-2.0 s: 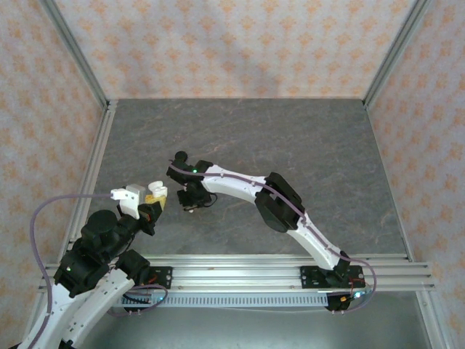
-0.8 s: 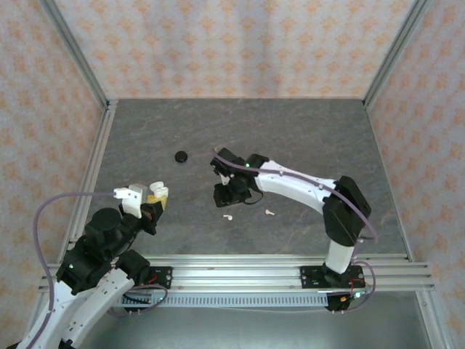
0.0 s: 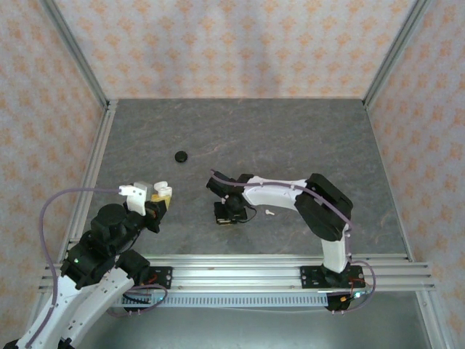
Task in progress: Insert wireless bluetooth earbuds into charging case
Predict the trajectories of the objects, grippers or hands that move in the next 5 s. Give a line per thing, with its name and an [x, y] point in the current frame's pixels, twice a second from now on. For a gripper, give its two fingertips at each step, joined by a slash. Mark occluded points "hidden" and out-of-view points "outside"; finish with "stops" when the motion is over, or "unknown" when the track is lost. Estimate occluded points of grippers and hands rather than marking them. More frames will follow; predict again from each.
white charging case: [163, 189] [164, 189] [166, 189] [172, 191] [182, 194] [186, 195] [187, 195] [187, 194] [187, 191] [192, 185] [198, 175]
white earbud: hidden hidden [230, 216] [230, 216] [230, 216] [230, 216] [230, 216] [229, 209] [228, 199] [226, 176] [215, 161]
robot's left gripper: [163, 197]/[164, 197] [164, 196]/[166, 197] [166, 196]/[167, 197] [167, 196]/[168, 197] [184, 202]/[185, 203] [185, 203]/[186, 204] [186, 203]/[186, 204] [186, 203]/[186, 204] [186, 201]/[186, 202] [191, 192]/[192, 193] [199, 181]/[200, 182]
robot's right gripper: [221, 224]/[223, 224] [225, 224]/[226, 224] [235, 216]/[236, 216] [233, 211]/[238, 209] [226, 216]/[237, 215] [227, 215]/[236, 215] [226, 214]/[232, 214] [229, 214]/[231, 214] [229, 202]/[231, 202] [228, 170]/[229, 170] [219, 155]/[220, 154]

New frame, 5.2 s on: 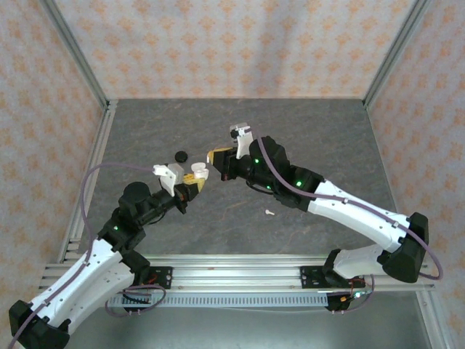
white earbud: [209, 159] [203, 162] [198, 166] [198, 166] [199, 166] [200, 165] [201, 165] [201, 165] [202, 166] [203, 167] [204, 169]
robot's right gripper: [211, 154]/[212, 154] [204, 156]/[205, 155] [199, 160]/[200, 159] [198, 161]/[200, 160] [199, 161]/[201, 160] [202, 162]/[204, 161] [203, 161]/[205, 160] [204, 158]/[206, 157] [204, 163]/[206, 162] [205, 164]/[206, 163] [205, 168]/[206, 166]

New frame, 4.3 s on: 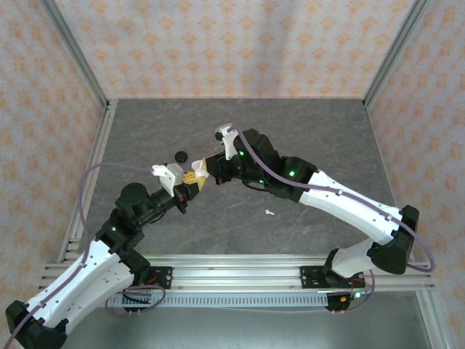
white charging case: [200, 169] [200, 170] [200, 172] [201, 172] [203, 174] [206, 178] [209, 180] [210, 180] [211, 180] [207, 181] [201, 181]
white earbud: [202, 167] [204, 168] [205, 170] [205, 172] hidden hidden hidden hidden [227, 172] [235, 186] [246, 206]
robot's left gripper: [200, 176]/[201, 176] [200, 177]/[201, 178] [200, 179]/[201, 179] [201, 179]/[201, 180] [201, 180]/[202, 181] [204, 183]/[205, 184] [209, 194]/[210, 195] [211, 191]/[212, 192] [208, 187]/[208, 188] [212, 186]/[212, 188] [198, 189]/[199, 190]
robot's right gripper: [204, 163]/[206, 161] [205, 166]/[207, 165] [205, 169]/[207, 168] [206, 169]/[208, 167] [206, 169]/[215, 166] [203, 176]/[212, 176] [212, 187]/[215, 188] [225, 186]/[227, 187] [234, 163]/[236, 163] [233, 168]/[235, 167] [248, 208]/[249, 207]

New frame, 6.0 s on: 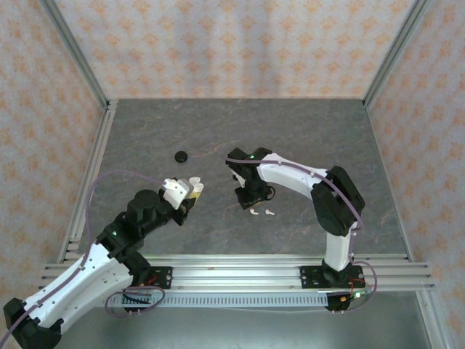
white charging case: [196, 185] [194, 186] [195, 187] [195, 187] [195, 187] [195, 187] [196, 186] [199, 182] [204, 167] [206, 157] [205, 155]
white earbud: [254, 212] [254, 212] [254, 213] [254, 213] [254, 214] [253, 213] [253, 213] hidden [227, 149] [218, 149] [210, 151]
robot's left gripper: [194, 191]/[195, 192] [193, 193]/[194, 194] [194, 194]/[195, 195] [194, 194]/[195, 195] [194, 194]/[195, 195] [194, 194]/[195, 195] [194, 194]/[195, 195] [198, 189]/[199, 190] [204, 174]/[205, 175] [206, 162]/[207, 163] [205, 162]/[206, 163]
robot's right gripper: [246, 208]/[253, 204] [247, 212]/[254, 208] [249, 216]/[255, 212] [249, 215]/[255, 212] [248, 216]/[254, 213] [247, 215]/[253, 212] [249, 214]/[251, 213] [244, 192]/[245, 192] [233, 152]/[234, 152] [218, 143]/[218, 143] [208, 150]/[209, 150]

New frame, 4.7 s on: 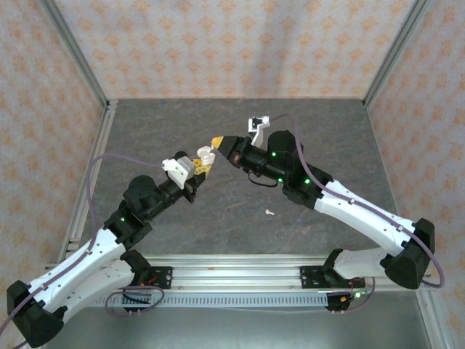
white earbud: [212, 148] [209, 152] [207, 154] [206, 155] [206, 155] [205, 155] [205, 154] [204, 154] [203, 154] [205, 154] hidden
robot's right gripper: [213, 144]/[214, 144] [208, 150]/[209, 150] [208, 152]/[208, 152] [207, 152]/[208, 153] [207, 153]/[208, 154] [207, 153]/[208, 154] [206, 152]/[208, 155] [206, 153]/[210, 157] [209, 151]/[215, 154] [207, 150]/[214, 151] [206, 157]/[214, 157]

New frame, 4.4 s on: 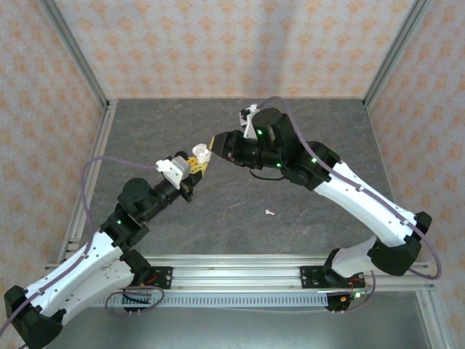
white charging case: [202, 153] [202, 155] [202, 156] [202, 156] [203, 156] [203, 156] [205, 157] [207, 158] [209, 158] [212, 153] [214, 145]
white earbud: [205, 154] hidden hidden hidden hidden hidden hidden hidden hidden [215, 153] [217, 145]
robot's left gripper: [202, 160]/[203, 161] [202, 162]/[203, 163] [202, 163]/[203, 164] [202, 163]/[203, 164] [203, 163]/[204, 164] [205, 163]/[206, 165] [208, 166]/[209, 167] [209, 166]/[210, 167] [210, 166]/[211, 167] [212, 159]/[213, 160] [215, 153]/[216, 154]
robot's right gripper: [209, 147]/[216, 148] [207, 157]/[215, 157] [203, 157]/[212, 156] [201, 156]/[209, 155] [204, 157]/[208, 156] [205, 157]/[208, 155] [197, 161]/[206, 156] [199, 153]/[211, 147] [220, 149]/[232, 147] [223, 141]/[230, 146] [220, 138]/[226, 146]

